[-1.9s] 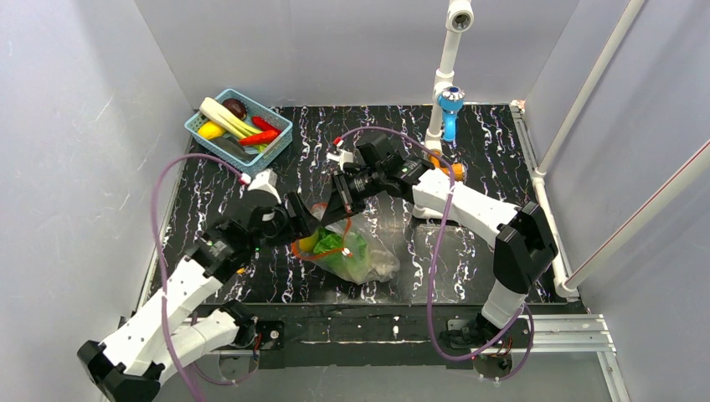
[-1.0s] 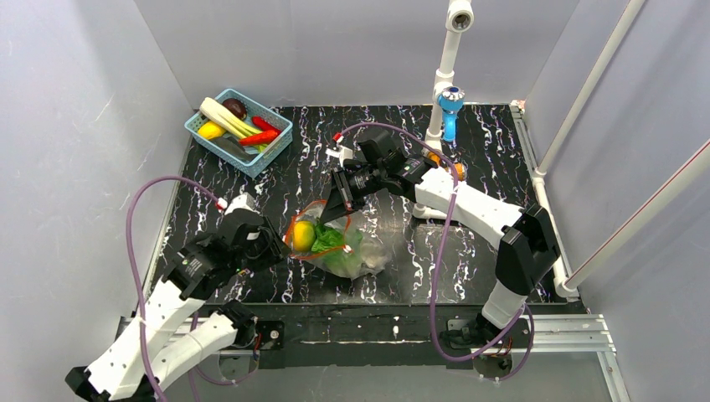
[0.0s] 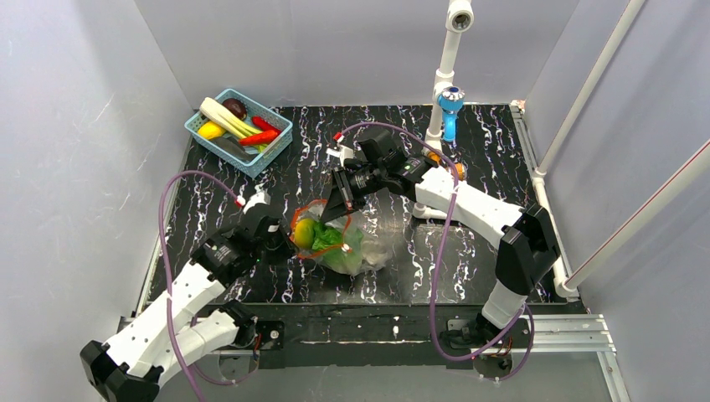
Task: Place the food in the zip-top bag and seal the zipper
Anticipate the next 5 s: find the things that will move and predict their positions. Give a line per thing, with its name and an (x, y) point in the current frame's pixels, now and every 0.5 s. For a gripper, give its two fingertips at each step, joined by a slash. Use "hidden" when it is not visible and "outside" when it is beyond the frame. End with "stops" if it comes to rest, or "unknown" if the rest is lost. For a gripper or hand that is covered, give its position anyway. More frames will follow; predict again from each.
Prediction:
clear zip-top bag with red zipper: (338, 239) (322, 240) (319, 244) (314, 246) (306, 247) (303, 249) (302, 252) (297, 258) (295, 262) (306, 260) (318, 263)
green and white leafy cabbage: (337, 247) (324, 247) (322, 249) (317, 248) (310, 253) (308, 257) (306, 262) (301, 268) (299, 273) (309, 271) (323, 274)
round yellow-green citrus fruit: (304, 233) (304, 219) (301, 223) (296, 230) (290, 231) (287, 233) hidden hidden hidden (288, 250) (295, 258)
pale oyster mushroom cluster: (373, 254) (343, 269) (332, 279) (323, 275) (317, 279) (314, 282) (313, 284) (312, 289) (313, 294) (320, 295) hidden
robot's left gripper: (297, 249)/(297, 249) (302, 229)/(302, 229) (302, 225)/(302, 225) (298, 246)/(298, 246) (290, 238)/(290, 238) (287, 239)/(287, 239) (286, 237)/(286, 237) (285, 235)/(285, 235) (284, 239)/(284, 239) (266, 249)/(282, 236) (252, 235)/(280, 237)
robot's right gripper: (320, 220)/(320, 220) (323, 214)/(323, 214) (324, 220)/(324, 219) (319, 225)/(319, 225) (307, 234)/(307, 234) (299, 244)/(305, 235) (295, 267)/(312, 239) (291, 267)/(313, 235) (295, 249)/(299, 244) (304, 246)/(304, 246) (315, 242)/(315, 242)

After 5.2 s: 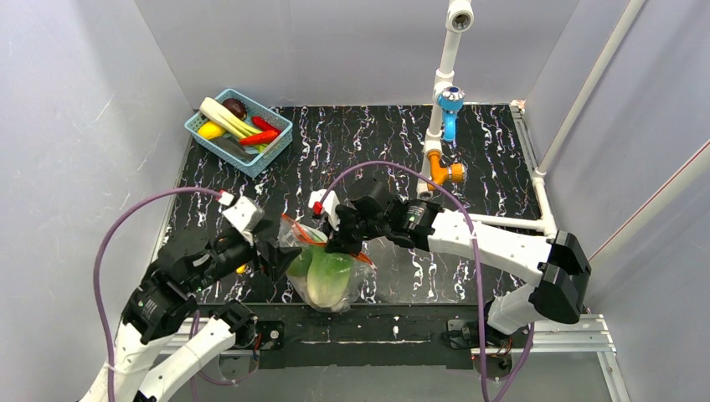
clear zip-top bag with red zipper: (323, 265) (331, 272) (337, 276) (342, 273) (344, 268) (344, 265) (338, 264) (330, 262) stops
green and white leafy cabbage: (328, 276) (335, 280) (342, 283) (347, 279) (350, 274) (351, 270) (348, 268) (343, 265) stops
round yellow-green citrus fruit: (300, 262) (304, 267) (310, 271) (314, 272) (316, 267) (315, 264) (312, 268) (307, 273) (305, 278) stops
robot's left gripper: (276, 220)/(300, 248) (304, 220)/(318, 257) (321, 229)/(326, 260) (318, 226)/(325, 259) (317, 228)/(326, 261) (327, 227)/(334, 255) (329, 247)/(329, 247) (320, 250)/(320, 250) stops
robot's right gripper: (325, 249)/(325, 249) (330, 254)/(330, 254) (337, 255)/(337, 255) (338, 254)/(338, 254) (341, 249)/(341, 249) (343, 248)/(343, 248) (339, 252)/(342, 231) (366, 254)/(379, 225) (366, 247)/(370, 231) (362, 244)/(365, 228) (362, 240)/(363, 236)

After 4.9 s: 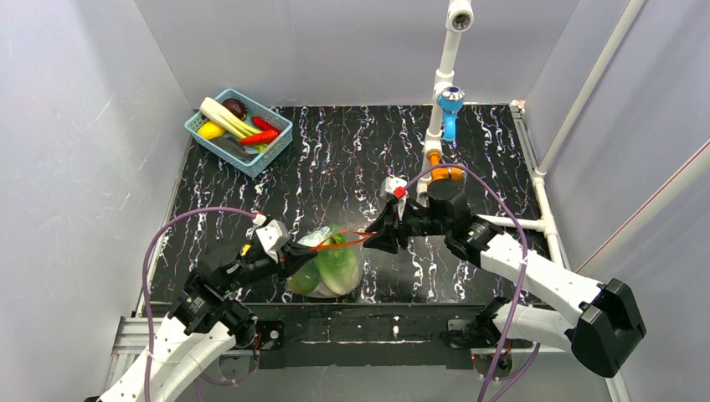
clear zip-top bag with red zipper: (326, 262) (336, 260) (337, 259) (338, 259) (337, 257) (335, 253) (337, 256) (341, 257) stops
green and white leafy cabbage: (337, 263) (348, 255) (352, 256) (355, 258) (352, 256) (348, 253) (351, 256) stops
round yellow-green citrus fruit: (303, 279) (321, 280) (323, 277) (321, 274) (320, 272) (317, 268) (321, 273) (324, 273) stops
pale oyster mushroom cluster: (325, 289) (347, 286) (352, 285) (355, 285) (360, 279) (370, 266) (379, 264) (384, 260) stops
robot's left gripper: (317, 251)/(317, 251) (313, 240)/(318, 250) (340, 212)/(350, 246) (354, 211)/(358, 250) (352, 232)/(353, 234) (347, 242)/(347, 242) (346, 238)/(346, 238) (344, 234)/(347, 246) (355, 215)/(360, 235) (363, 220)/(364, 229) (362, 227)/(363, 228)
robot's right gripper: (363, 244)/(364, 232) (362, 236)/(362, 233) (359, 234)/(360, 231) (361, 237)/(361, 234) (362, 238)/(362, 234) (363, 246)/(366, 223) (356, 242)/(356, 235) stops

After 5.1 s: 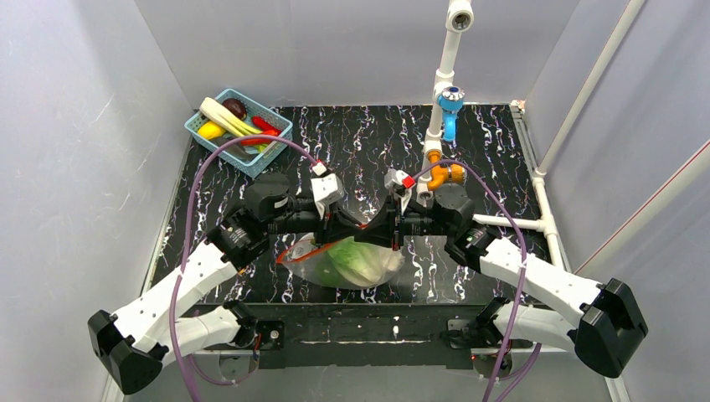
green and white leafy cabbage: (356, 259) (355, 253) (356, 247) (359, 243) (360, 247) (355, 248) (355, 250) (357, 254) (359, 258) (361, 260) (365, 260)
pale oyster mushroom cluster: (391, 261) (374, 268) (359, 273) (358, 271) (360, 274) (359, 276) (360, 277) stops
robot's left gripper: (360, 228)/(360, 229) (346, 234)/(347, 235) (324, 247)/(324, 248) (320, 251)/(320, 252) (325, 253)/(325, 253) (327, 257)/(327, 257) (328, 258)/(329, 259) (328, 258)/(329, 259) (328, 259)/(329, 260) (322, 258)/(322, 259) (309, 256)/(317, 270)
robot's right gripper: (354, 235)/(354, 235) (358, 230)/(358, 230) (364, 218)/(364, 218) (375, 209)/(375, 209) (373, 216)/(382, 207) (359, 252)/(373, 223) (340, 267)/(339, 230) (337, 267)/(333, 245) (332, 254)/(332, 254) (347, 241)/(347, 241) (351, 236)/(351, 236)

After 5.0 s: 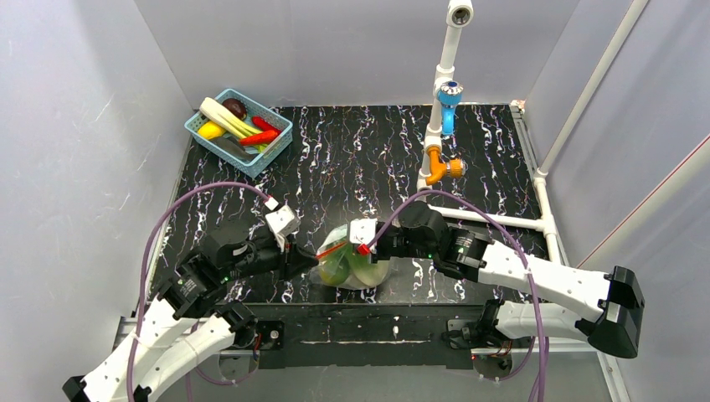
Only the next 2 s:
clear zip-top bag with red zipper: (351, 257) (351, 248) (349, 238) (350, 229) (352, 220)
green and white leafy cabbage: (365, 260) (361, 251) (356, 239) (357, 224) (357, 209)
round yellow-green citrus fruit: (333, 269) (330, 252) (326, 236) (327, 227) (328, 218)
pale oyster mushroom cluster: (356, 281) (358, 273) (359, 264) (358, 255) (357, 246)
robot's left gripper: (317, 259)/(318, 261) (265, 236)/(287, 262) (223, 238)/(252, 254) (223, 239)/(252, 255) (215, 236)/(243, 252)
robot's right gripper: (350, 239)/(350, 239) (342, 227)/(342, 227) (333, 207)/(345, 184) (352, 201)/(377, 170) (424, 192)/(459, 168)

